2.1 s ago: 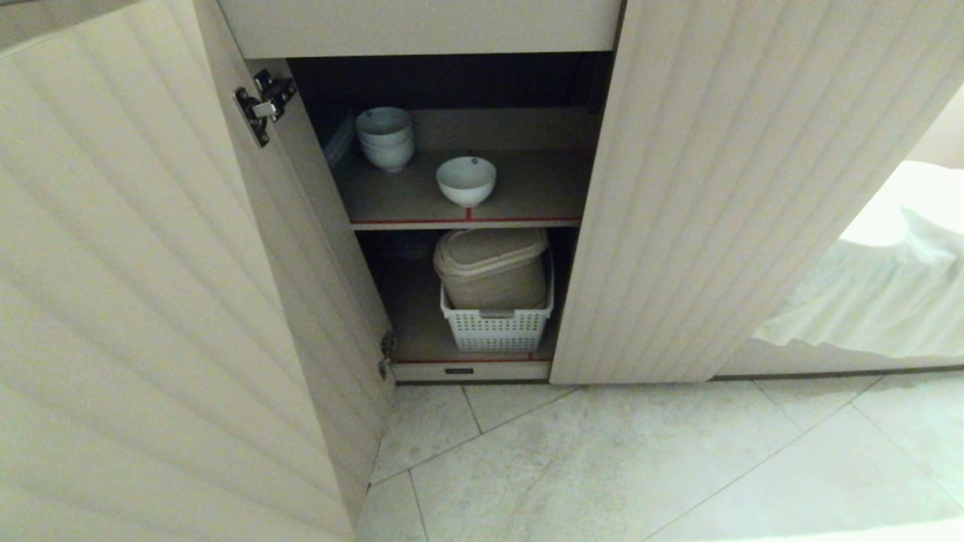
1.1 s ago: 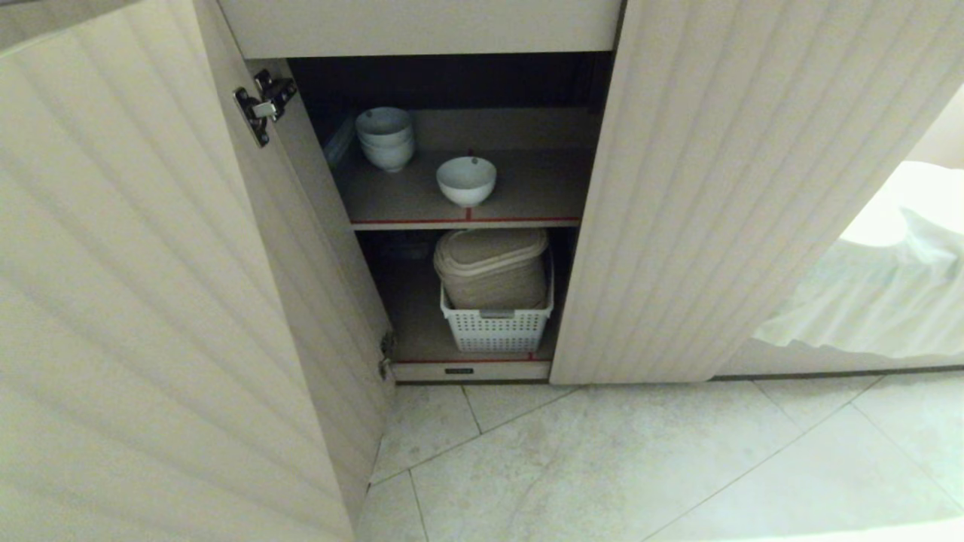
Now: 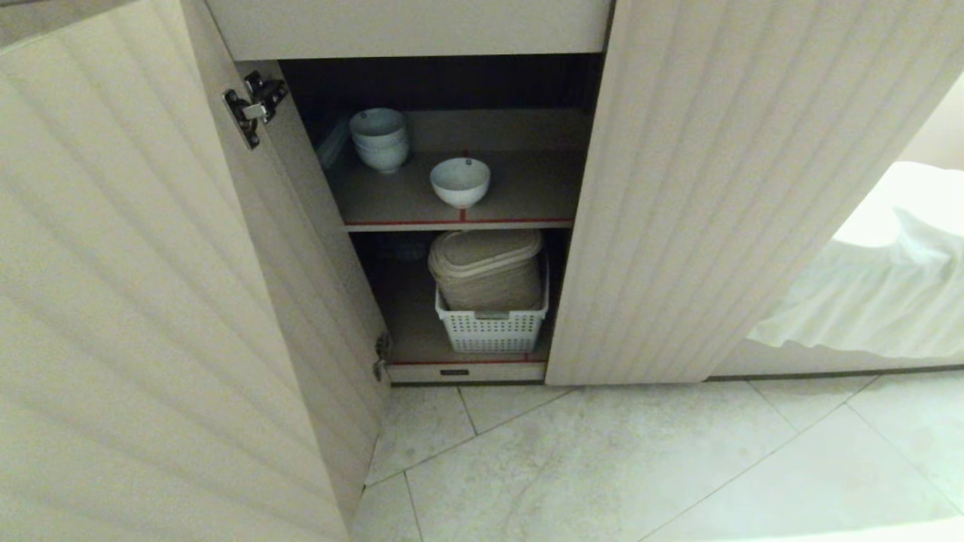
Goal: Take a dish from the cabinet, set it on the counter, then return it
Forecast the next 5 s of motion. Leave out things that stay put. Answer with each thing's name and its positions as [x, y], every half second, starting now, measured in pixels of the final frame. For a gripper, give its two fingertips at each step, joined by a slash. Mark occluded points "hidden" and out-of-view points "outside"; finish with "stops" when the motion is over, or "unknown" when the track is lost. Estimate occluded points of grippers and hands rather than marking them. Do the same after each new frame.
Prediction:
white bowl: [459, 182] [409, 181] [359, 181] [343, 181] [331, 182] [324, 183] [319, 192] [301, 224] [276, 265] [270, 275] [267, 280]

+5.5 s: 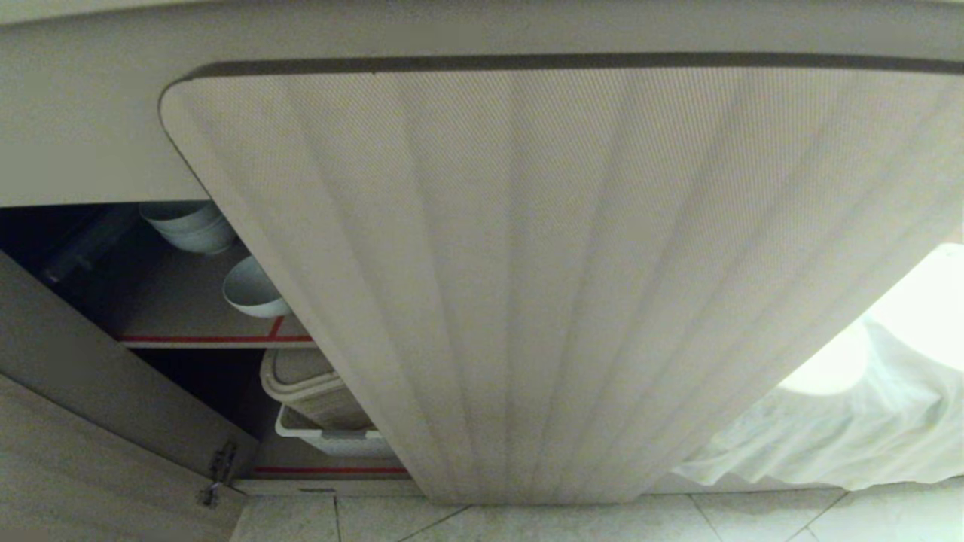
robot's left gripper: outside outside outside outside outside outside [35, 536]/[38, 536] [88, 493]/[90, 491] [129, 452]/[130, 450] [162, 419]/[163, 416] [170, 394]/[171, 391]

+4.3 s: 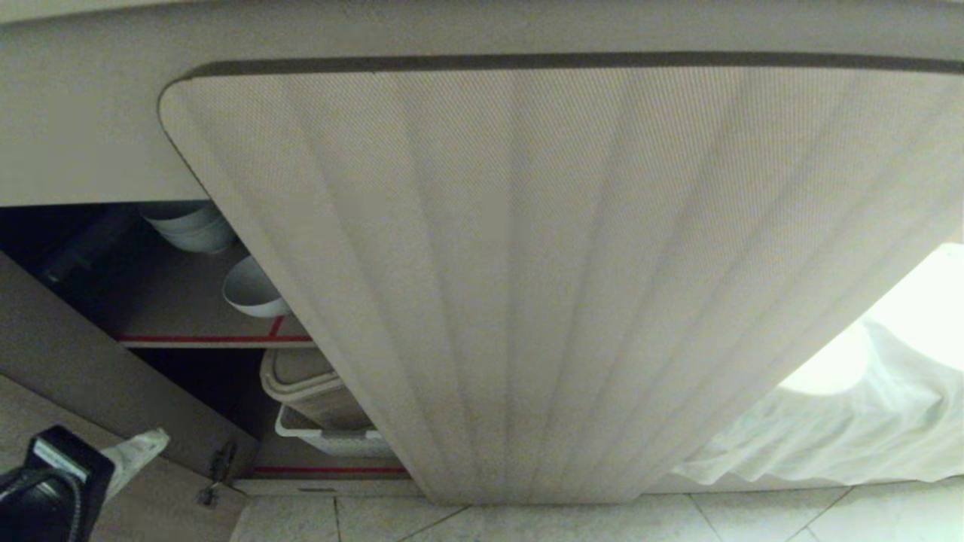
robot's left gripper: [150, 431]/[151, 428] [168, 407]/[169, 404] [180, 397]/[181, 394] [164, 397]/[165, 395] [175, 387]/[176, 385] [190, 396]/[191, 394] [197, 372]/[198, 370] [203, 338]/[204, 336] [209, 338]/[210, 335] [200, 351]/[219, 313] [197, 355]/[222, 302]

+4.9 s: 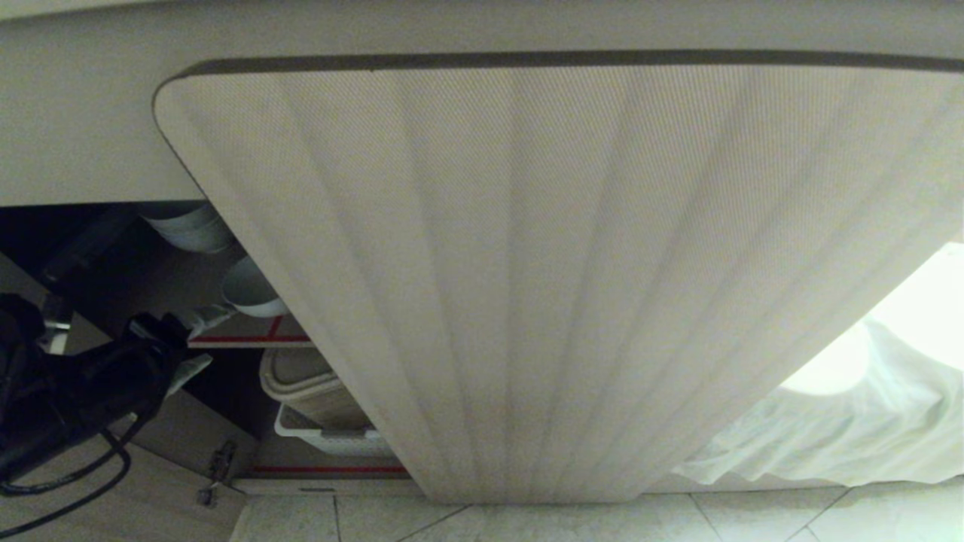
robot's left gripper: [197, 354]/[221, 303] [200, 355]/[227, 297] [205, 342]/[233, 285] [206, 332]/[234, 273] [207, 335]/[236, 276] [212, 341]/[241, 283] [217, 337]/[247, 280] [225, 322]/[253, 268] [230, 318]/[257, 265] [235, 318]/[263, 266] [240, 314]/[268, 263]

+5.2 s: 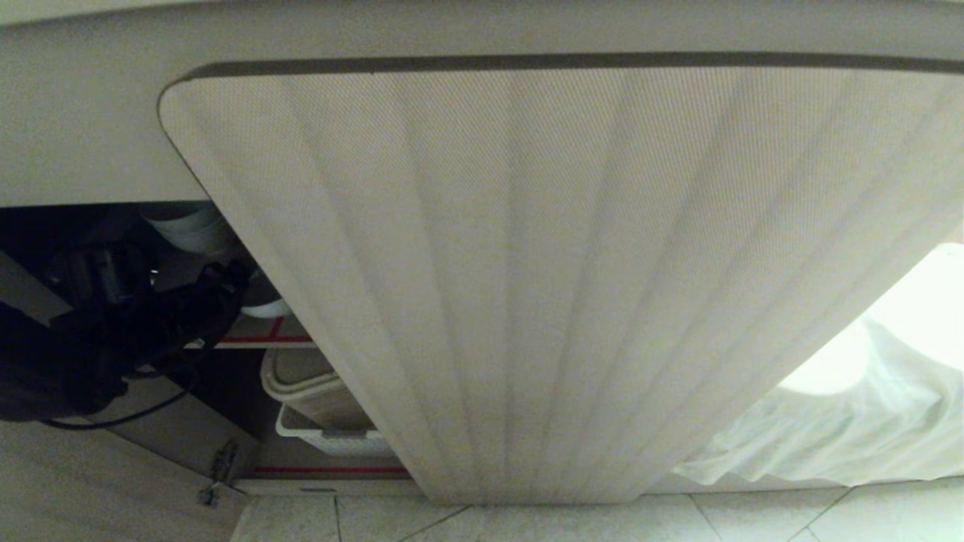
white bowl: [270, 286] [271, 286] [272, 287] [273, 288] [273, 288] [273, 285] [275, 279] [277, 270] [276, 262] [274, 264] [268, 280]
robot's left gripper: [242, 314]/[270, 263] [246, 319]/[274, 268] [248, 325]/[277, 275] [252, 332]/[281, 282] [257, 327]/[274, 298] [265, 312]/[270, 304] [265, 303]/[269, 295] [260, 283]/[264, 276] [253, 273]/[257, 266] [253, 276]/[257, 269] [256, 293]/[260, 286]

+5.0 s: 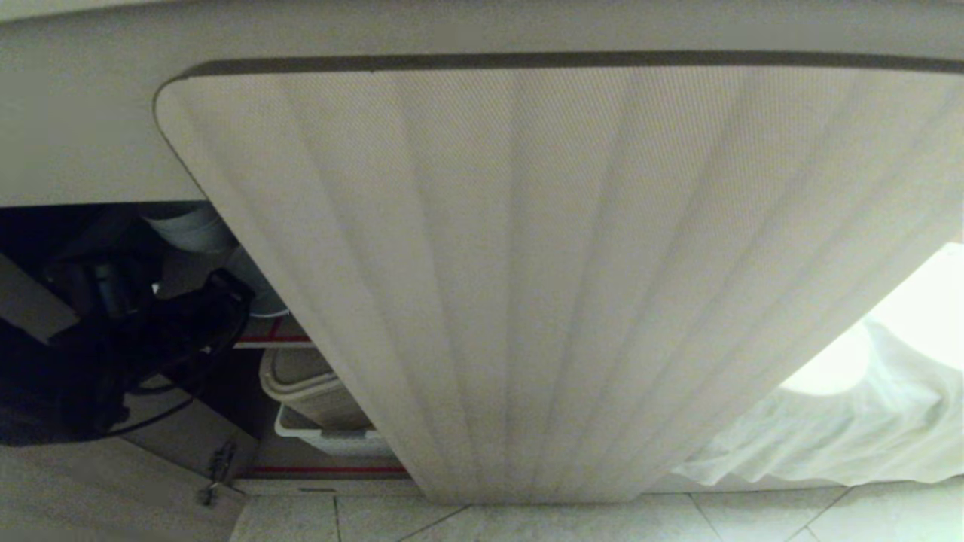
white bowl: [268, 280] [265, 295] [259, 318] [252, 342] [239, 377] [220, 432] [197, 505] [185, 540] [186, 540] [188, 540] hidden
robot's left gripper: [256, 293]/[260, 286] [254, 310]/[258, 302] [248, 336]/[253, 328] [241, 357]/[246, 349] [228, 388]/[233, 379] [206, 437]/[213, 428] [190, 504]/[197, 496] outside outside outside outside

